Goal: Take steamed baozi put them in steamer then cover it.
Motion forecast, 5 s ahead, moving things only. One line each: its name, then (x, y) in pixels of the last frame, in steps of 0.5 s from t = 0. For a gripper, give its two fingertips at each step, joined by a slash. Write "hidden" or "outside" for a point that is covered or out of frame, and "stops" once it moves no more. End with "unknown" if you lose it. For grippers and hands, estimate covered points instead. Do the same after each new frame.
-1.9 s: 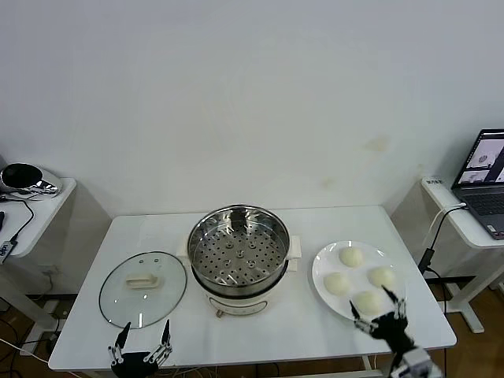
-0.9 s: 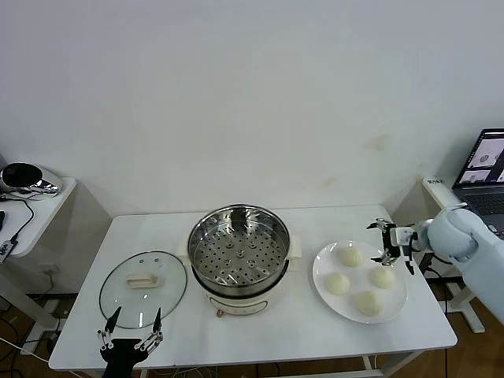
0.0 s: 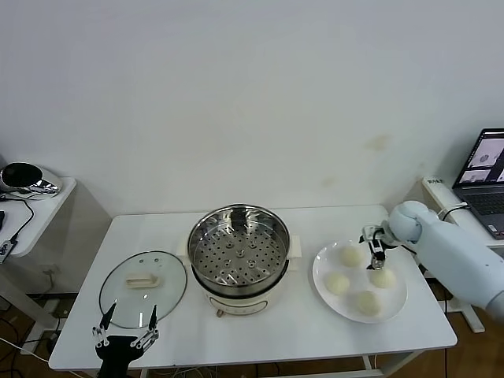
white baozi: (351, 256) (351, 256) (350, 253) (310, 231) (270, 209) (247, 218) (240, 229) stops
robot's left gripper: (116, 305)/(155, 307) (116, 305)/(156, 307) (117, 304)/(157, 306) (120, 306)/(159, 306) (116, 303)/(155, 302) (116, 300)/(156, 298) (115, 298)/(155, 296) (117, 294)/(157, 293) (121, 290)/(161, 289) (118, 291)/(158, 290) (115, 292)/(155, 291)
robot's right gripper: (361, 243)/(367, 268) (354, 246)/(359, 267) (352, 243)/(356, 258) (320, 196)/(325, 213) (259, 197)/(271, 213) (233, 217)/(250, 226) (232, 226)/(253, 232) (237, 203)/(263, 218) (313, 202)/(329, 230) (351, 244)/(361, 274) (347, 265)/(356, 293)

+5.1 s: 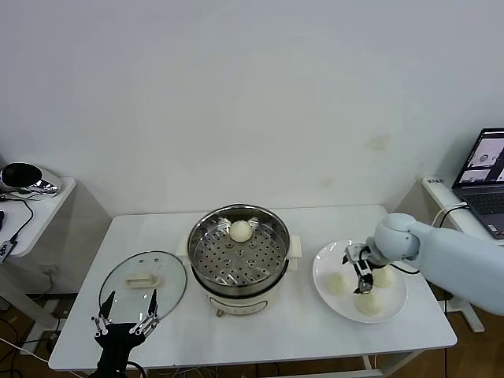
white baozi: (337, 283) (337, 283) (338, 281) (340, 246) (289, 213) (232, 232) (216, 246) (210, 252) stops
robot's left gripper: (115, 293)/(155, 291) (116, 294)/(156, 292) (117, 293)/(157, 291) (120, 289)/(159, 288) (120, 286)/(160, 285) (120, 284)/(160, 282) (119, 282)/(159, 281) (120, 281)/(160, 280) (122, 282)/(162, 282) (122, 286)/(162, 286) (120, 291)/(160, 290)
robot's right gripper: (345, 268)/(354, 296) (337, 272)/(345, 297) (341, 273)/(346, 289) (340, 228)/(344, 245) (280, 206)/(283, 226) (232, 226)/(234, 245) (214, 240)/(215, 259) (226, 223)/(229, 252) (291, 212)/(301, 241) (355, 245)/(369, 275) (372, 276)/(386, 306)

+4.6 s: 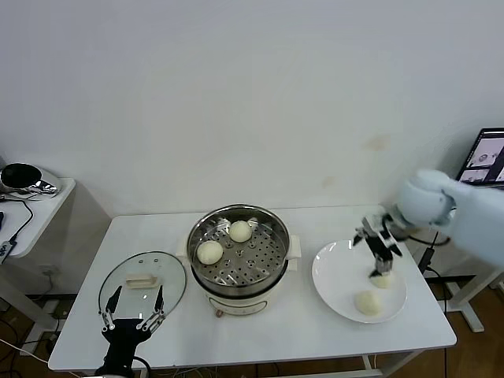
white baozi: (368, 302) (368, 302) (368, 302) (370, 301) (361, 257) (309, 258) (256, 259) (235, 269) stops
robot's right gripper: (361, 253)/(375, 283) (373, 280)/(386, 310) (371, 292)/(382, 319) (374, 292)/(380, 308) (359, 242)/(364, 258) (291, 208)/(300, 225) (238, 244)/(253, 256) (231, 266)/(248, 273) (221, 263)/(251, 269) (265, 226)/(293, 245) (350, 229)/(364, 259)

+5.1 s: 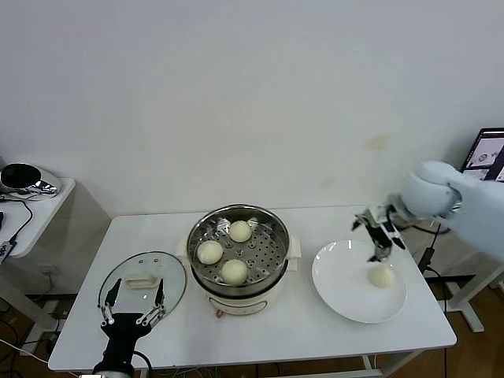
white baozi: (382, 276) (382, 276) (382, 276) (382, 274) (382, 265) (345, 220) (298, 223) (262, 238) (266, 246) (267, 251) (267, 251)
robot's right gripper: (360, 235)/(373, 264) (390, 255)/(399, 283) (386, 265)/(393, 291) (384, 268)/(389, 289) (385, 258)/(389, 275) (349, 208)/(352, 227) (288, 208)/(290, 229) (269, 230)/(271, 251) (271, 240)/(273, 260) (270, 227)/(271, 255) (266, 204)/(261, 235)

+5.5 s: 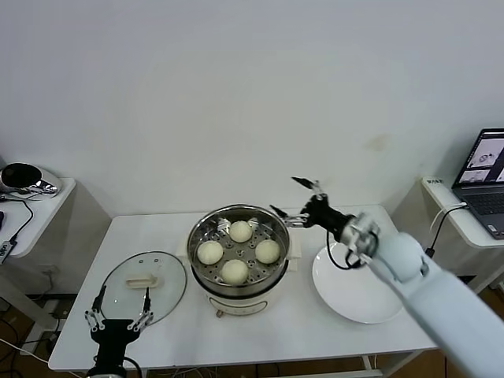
glass lid with cream handle: (143, 289) (143, 289) (143, 289) (143, 289) (143, 289) (143, 287) (143, 285) (129, 282) (105, 267) (148, 257) (191, 248)
robot's left gripper: (106, 287)/(148, 288) (100, 293)/(130, 308) (120, 285)/(130, 304) (128, 273)/(133, 292) (135, 263)/(138, 281) (138, 256)/(140, 273) (140, 260)/(140, 266) (131, 257)/(131, 259) (98, 241)/(99, 242) (130, 218)/(131, 221) (183, 218)/(184, 220)
robot's right gripper: (298, 178)/(275, 204) (401, 221)/(367, 228) (462, 256)/(422, 255) (474, 271)/(433, 267) (482, 278)/(439, 274) (478, 282)/(436, 278) (474, 284)/(432, 280) (467, 281)/(427, 278) (456, 278)/(416, 276) (445, 276)/(405, 275) (429, 277)/(390, 278)

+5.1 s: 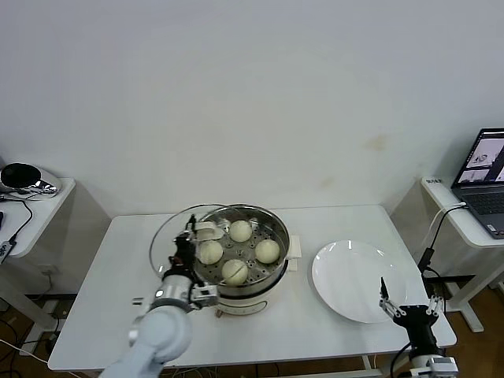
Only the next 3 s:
glass lid with cream handle: (200, 246) (216, 245) (233, 245) (239, 245) stops
robot's left gripper: (193, 217)/(193, 219) (226, 213)/(227, 215) (236, 215)/(236, 218) (240, 218)/(241, 221) (233, 211)/(237, 227) (200, 224)/(225, 246) (134, 275)/(173, 278)
robot's right gripper: (427, 278)/(388, 279) (423, 281)/(385, 283) (422, 282)/(384, 284) (421, 283)/(384, 285) (420, 284)/(382, 286) (418, 283)/(380, 286) (393, 284)/(358, 288)

